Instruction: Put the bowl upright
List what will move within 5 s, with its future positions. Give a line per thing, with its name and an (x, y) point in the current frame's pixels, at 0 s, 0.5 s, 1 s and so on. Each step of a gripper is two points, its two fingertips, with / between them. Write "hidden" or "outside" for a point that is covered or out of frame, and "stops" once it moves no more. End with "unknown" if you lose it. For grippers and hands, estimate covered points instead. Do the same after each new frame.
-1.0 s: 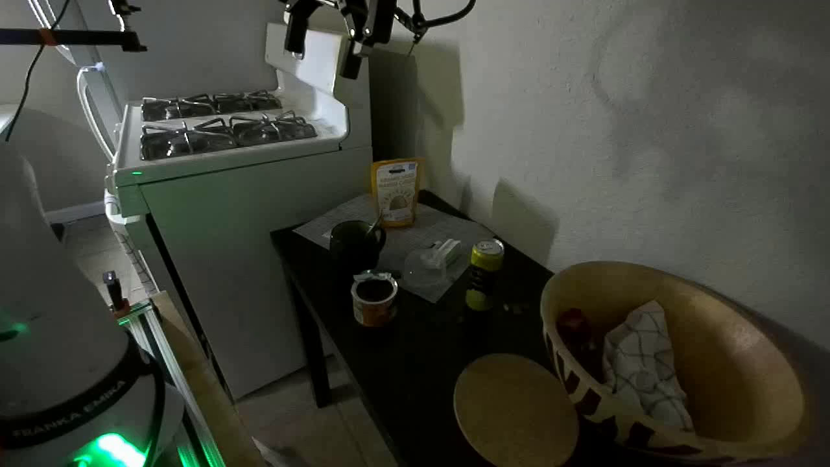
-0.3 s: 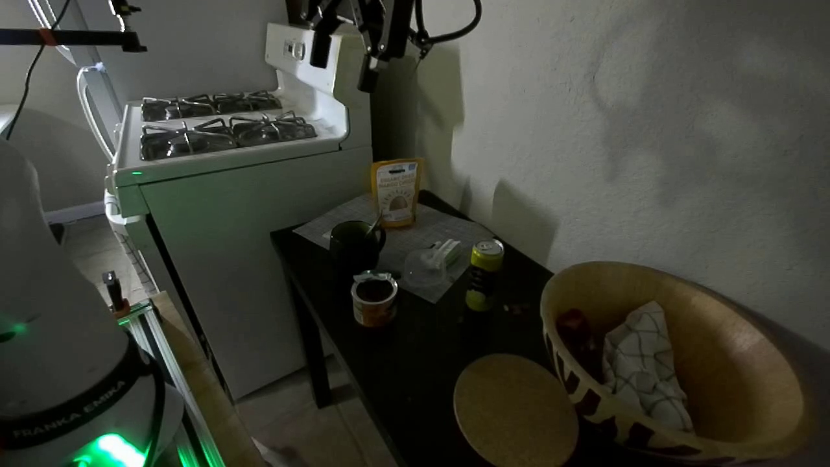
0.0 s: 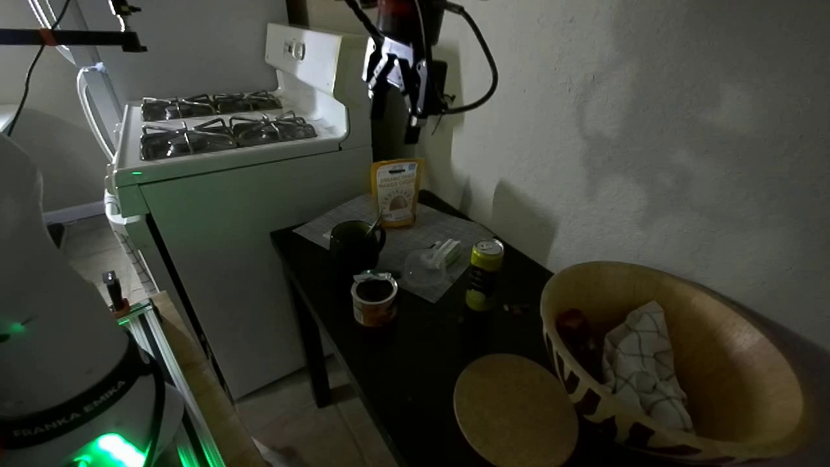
clear plastic bowl: (424, 269) (424, 269) (424, 269) (424, 269) (424, 269) (424, 269) (423, 269) (420, 263) (417, 256) (422, 248) (433, 230)
gripper: (411, 145)/(379, 123) (415, 199)/(395, 178) (425, 196)/(408, 175) (431, 228)/(421, 211) (428, 242)/(422, 229) (430, 245)/(426, 231) (435, 260)/(433, 247) (435, 267)/(433, 255) (428, 265)/(428, 259) (430, 257)/(430, 257) (435, 245)/(435, 245)

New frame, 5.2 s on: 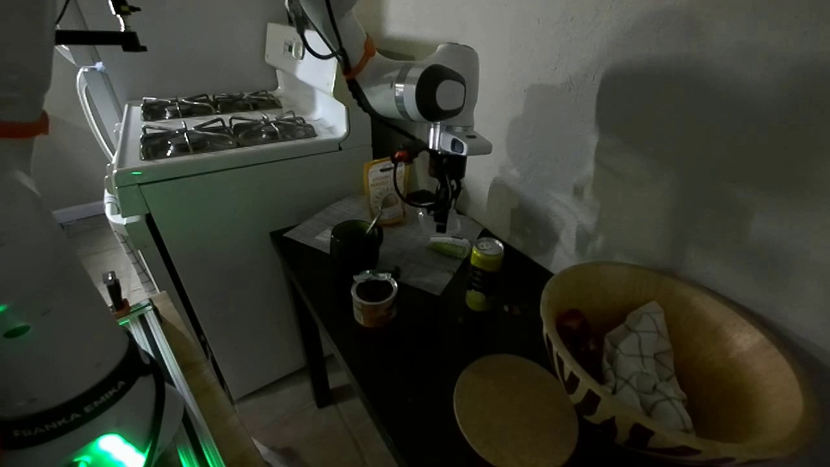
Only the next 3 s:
clear plastic bowl: (438, 221) (436, 199) (418, 211) (405, 224) (401, 226) (403, 230) (405, 233)
gripper: (442, 234)/(442, 234) (448, 211)/(448, 211) (422, 229)/(422, 229) (415, 239)/(415, 239) (415, 239)/(415, 239) (415, 247)/(412, 241) (427, 260)/(416, 240)

